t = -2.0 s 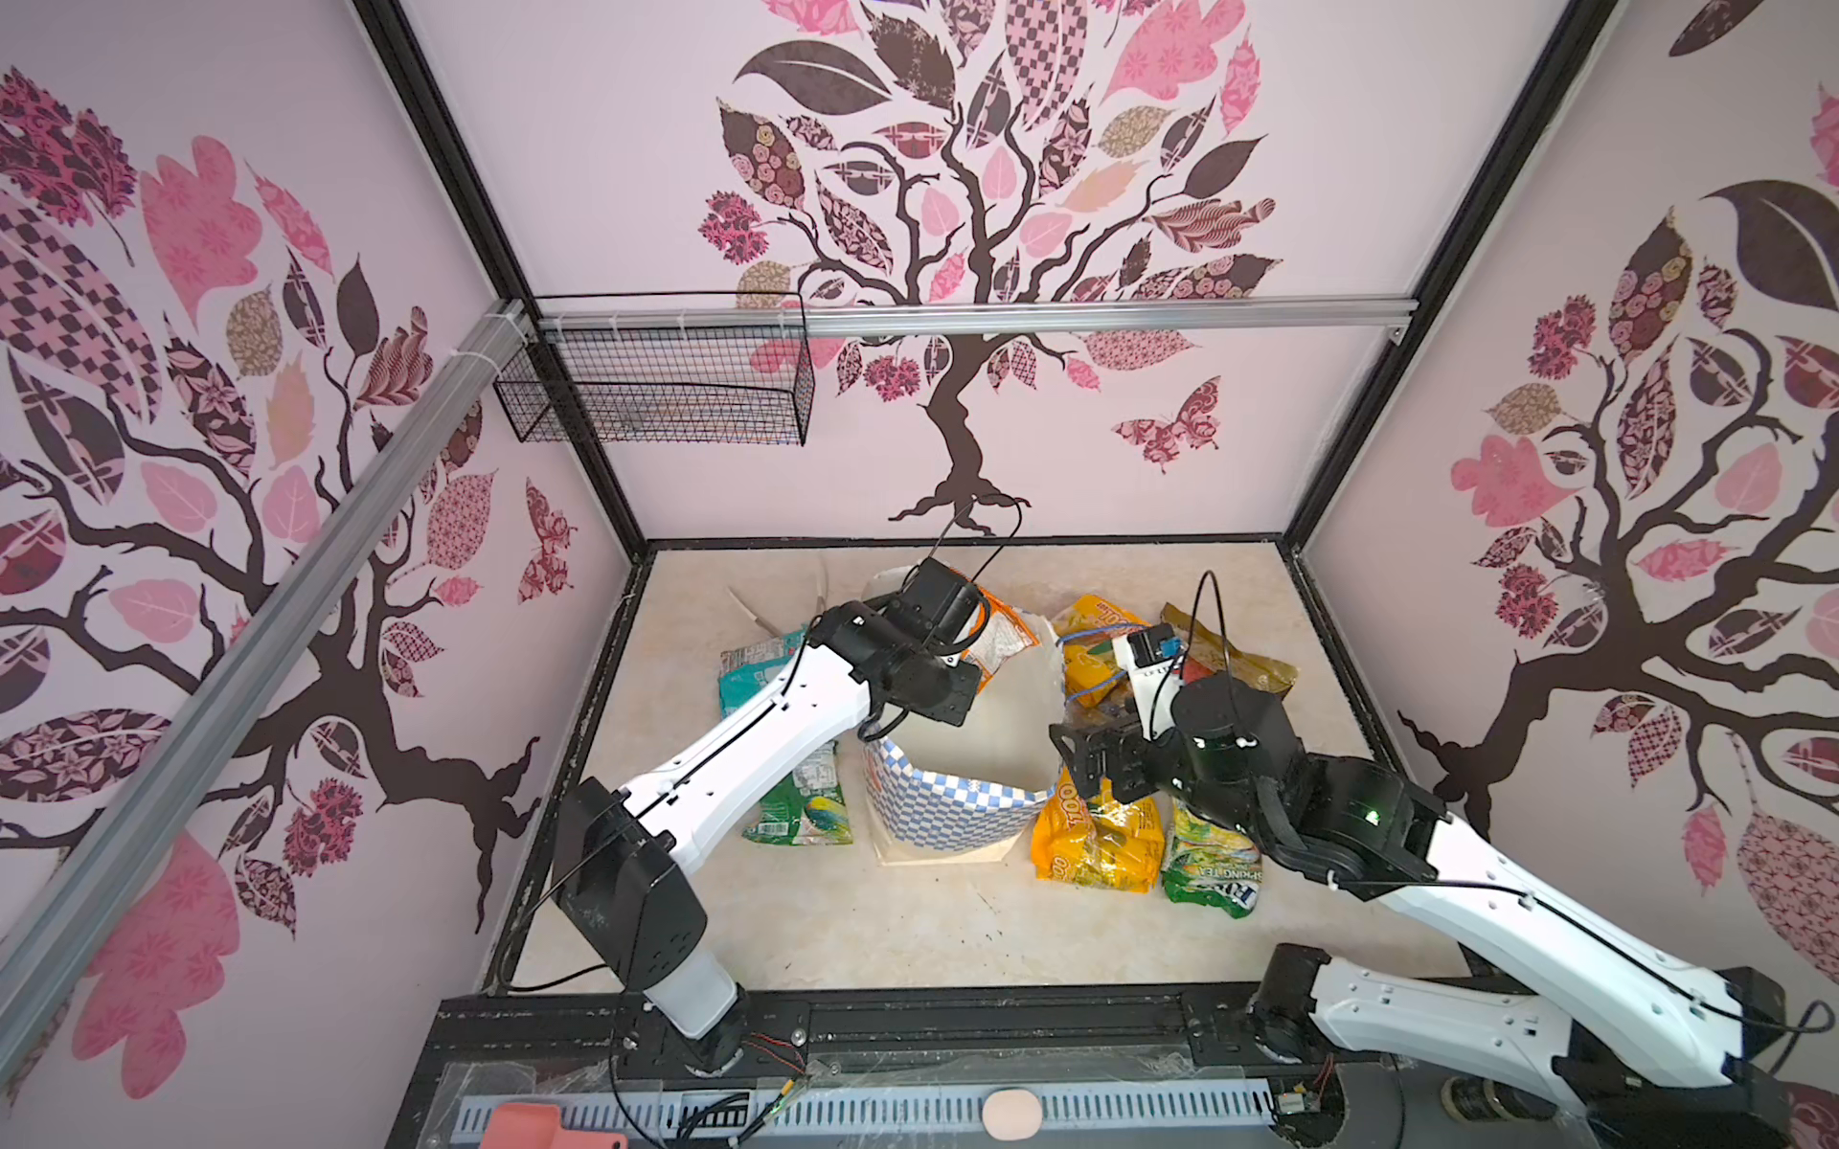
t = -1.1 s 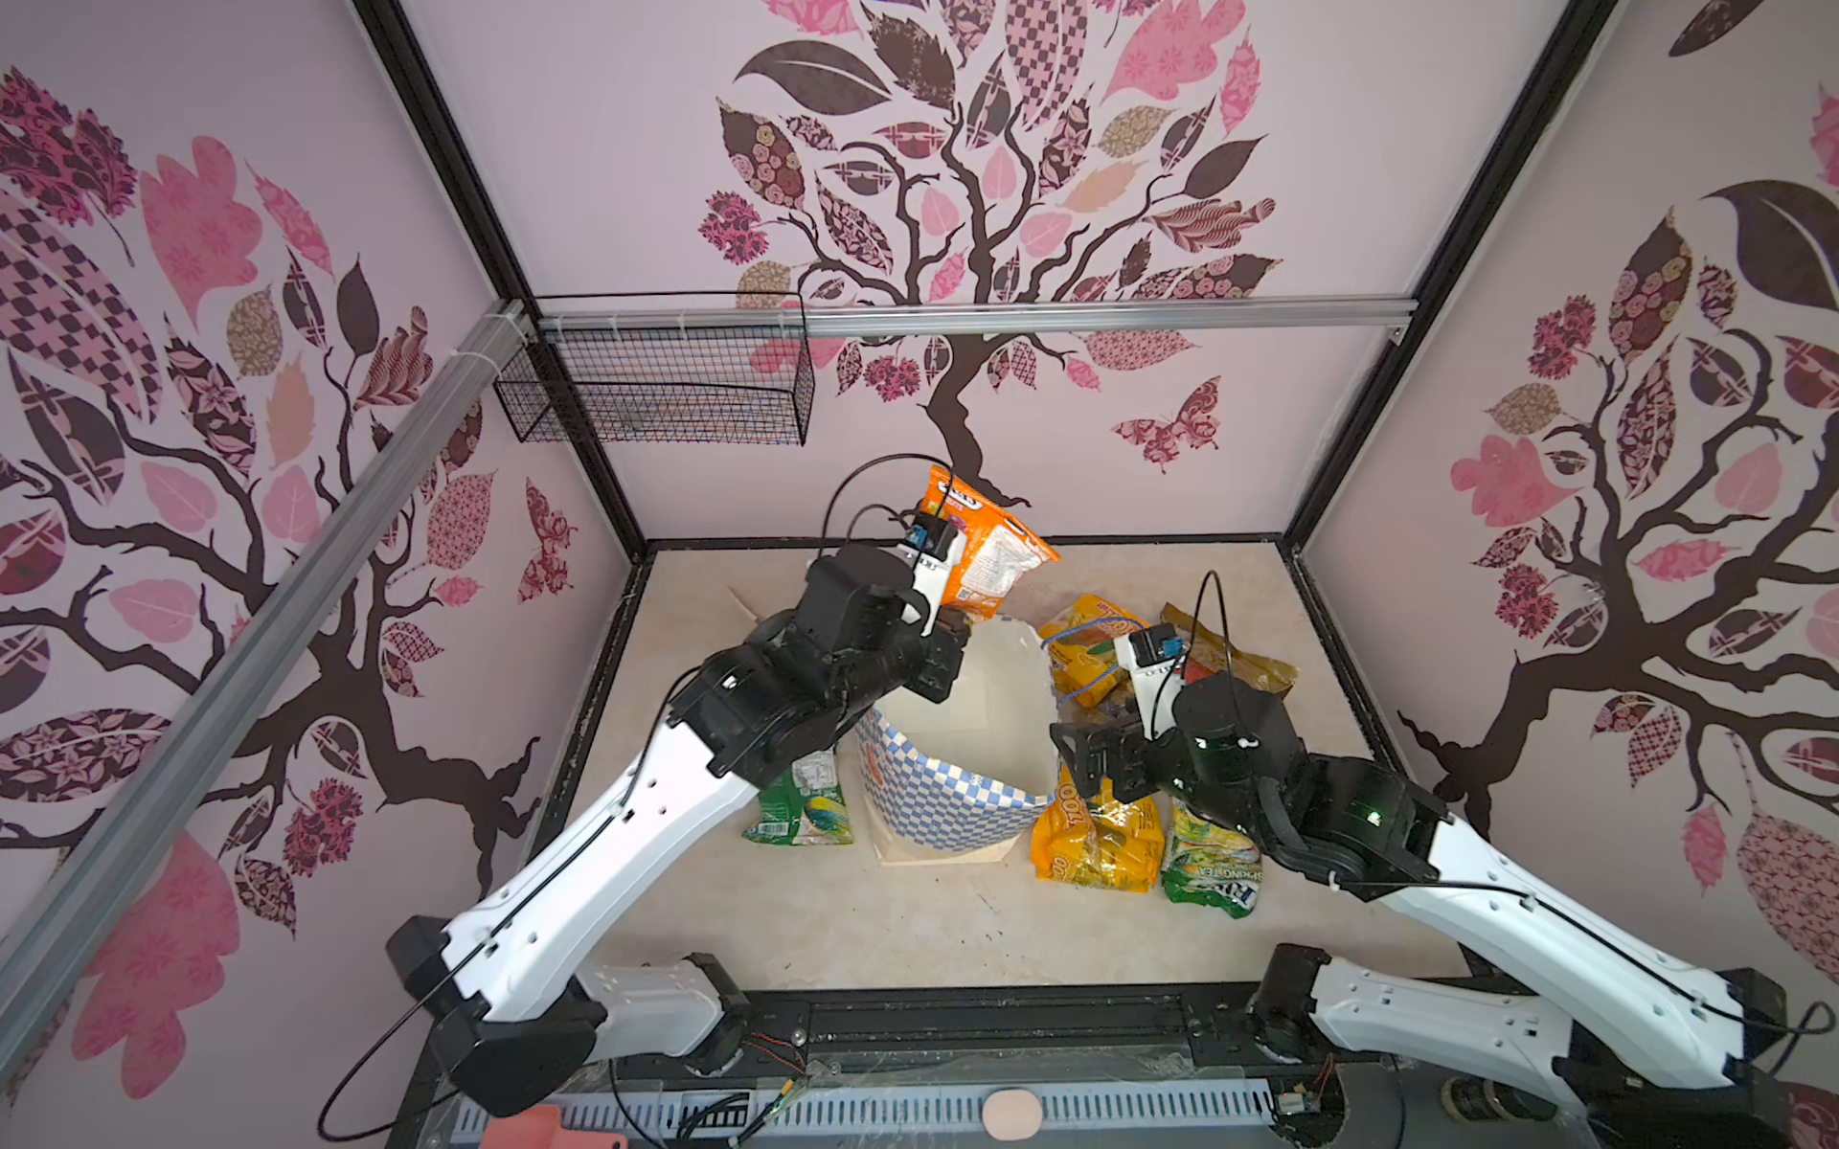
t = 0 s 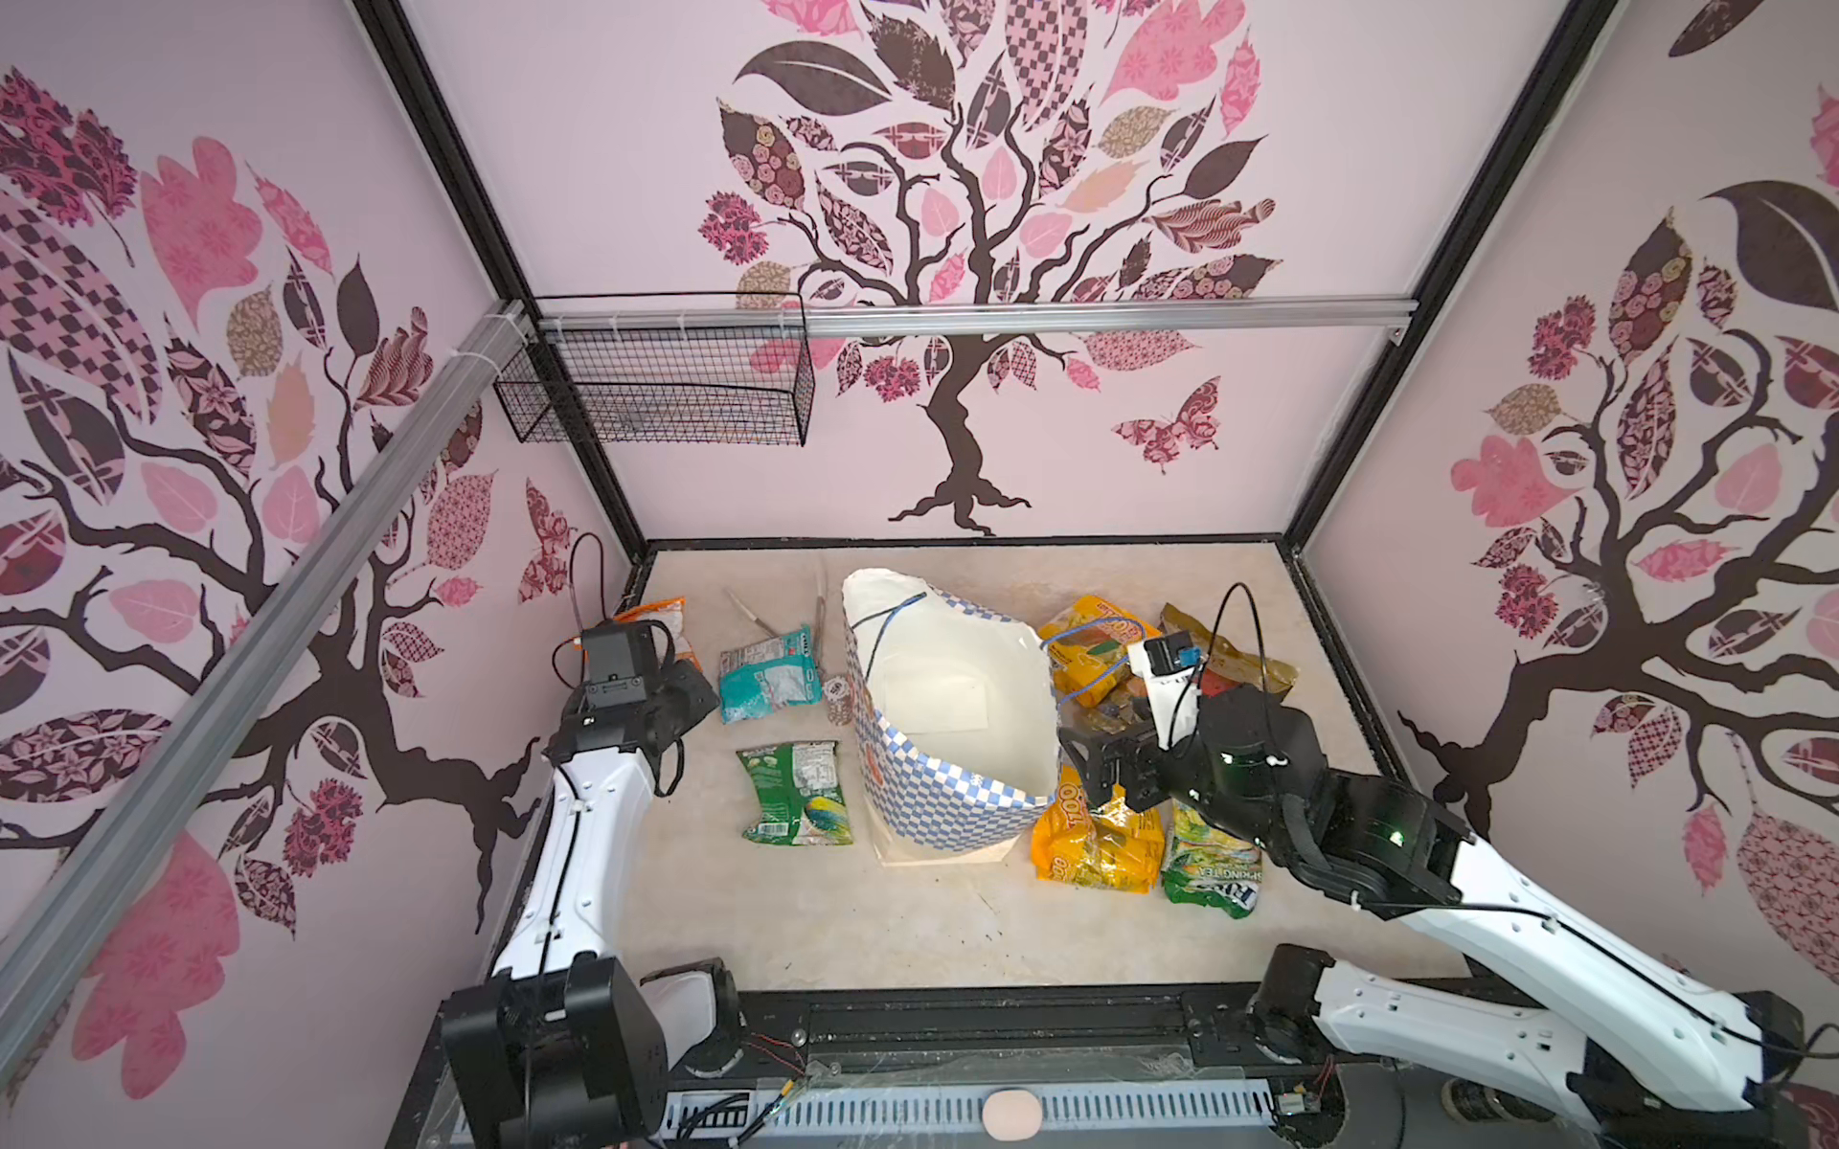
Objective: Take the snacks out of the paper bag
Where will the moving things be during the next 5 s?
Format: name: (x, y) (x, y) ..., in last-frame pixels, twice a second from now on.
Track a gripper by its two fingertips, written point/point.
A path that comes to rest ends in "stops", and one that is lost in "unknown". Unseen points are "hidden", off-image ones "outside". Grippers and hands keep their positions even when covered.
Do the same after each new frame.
orange snack packet: (652, 643) (665, 681) (679, 718) (684, 732) stops
robot's left gripper: (689, 693)/(691, 691) (705, 750)/(706, 747) (732, 754)/(744, 739) (699, 703)/(733, 669) (725, 606)/(783, 586) (923, 599)/(990, 620) (951, 672)/(1008, 699) (931, 742)/(983, 773) (921, 779)/(968, 806) (929, 814)/(958, 830) (942, 809)/(946, 811)

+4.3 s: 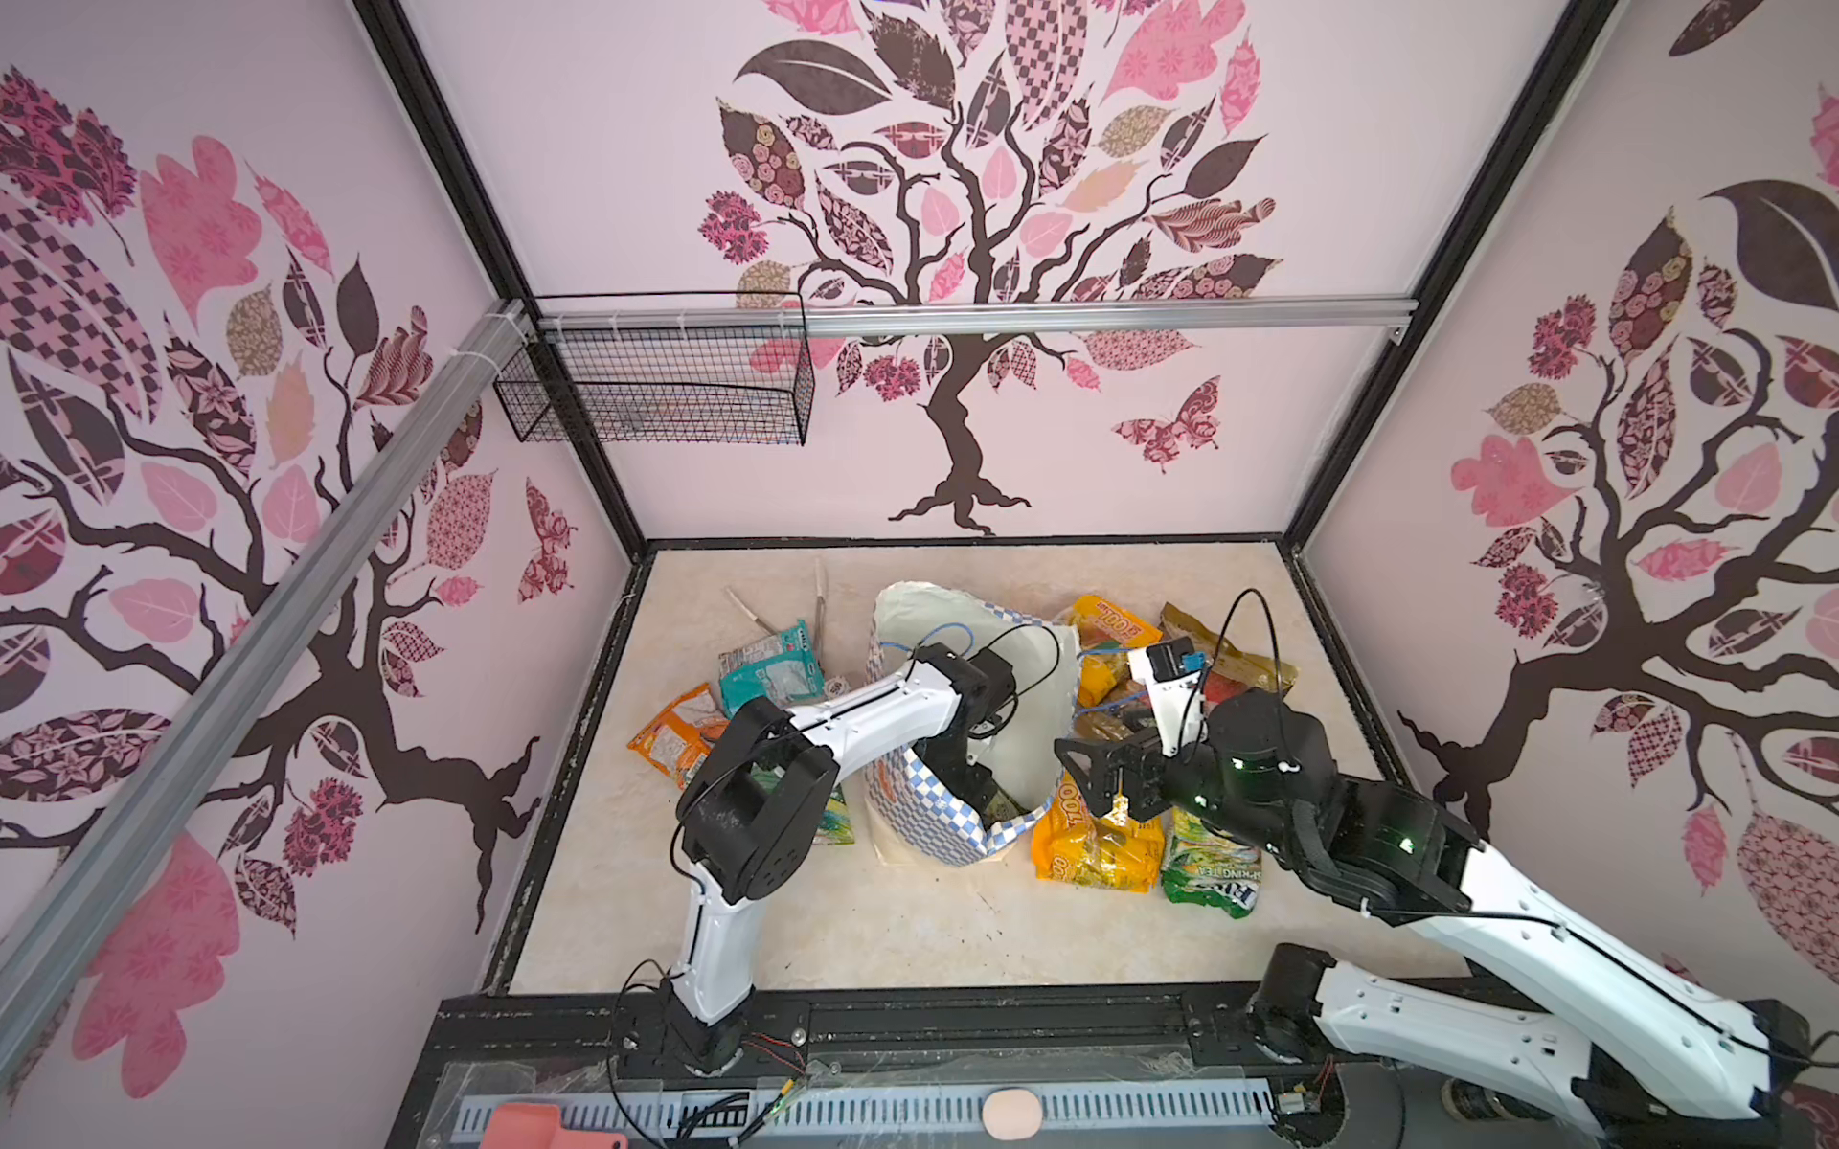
green and yellow snack packet: hidden hidden hidden (985, 734) (994, 696) (1004, 657) (925, 662) (787, 711) (707, 762) (711, 799) (710, 807)
robot's left gripper: (921, 806)/(967, 832) (943, 813)/(946, 815) (942, 793)/(946, 796) (947, 753)/(951, 755) (956, 690)/(961, 693) (972, 669)/(977, 672) (905, 610)/(911, 613) (697, 677)/(702, 675) (698, 771)/(702, 767) (701, 808)/(721, 786) (676, 755)/(713, 715)

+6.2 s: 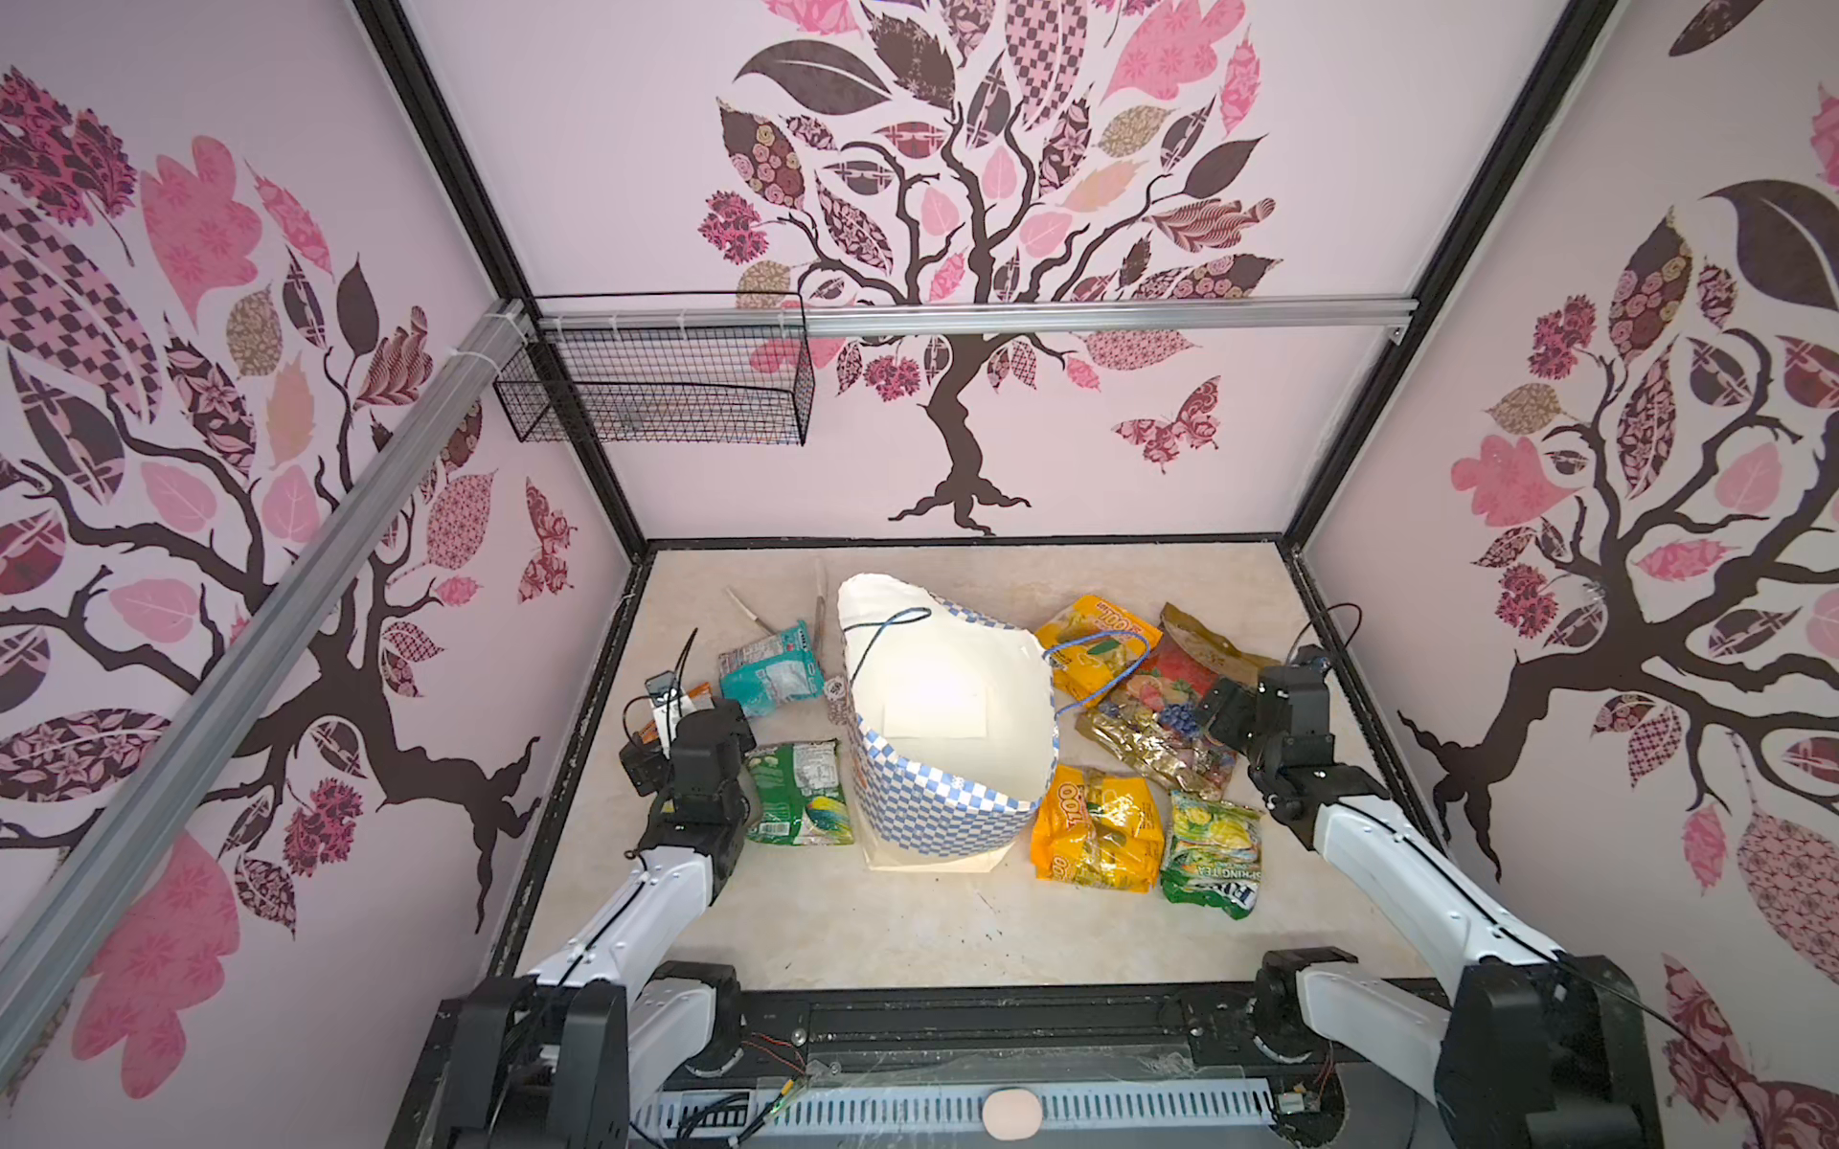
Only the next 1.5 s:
robot's left gripper: (645, 732)/(718, 700) (680, 708)/(752, 694) (714, 683)/(781, 680) (713, 692)/(780, 687)

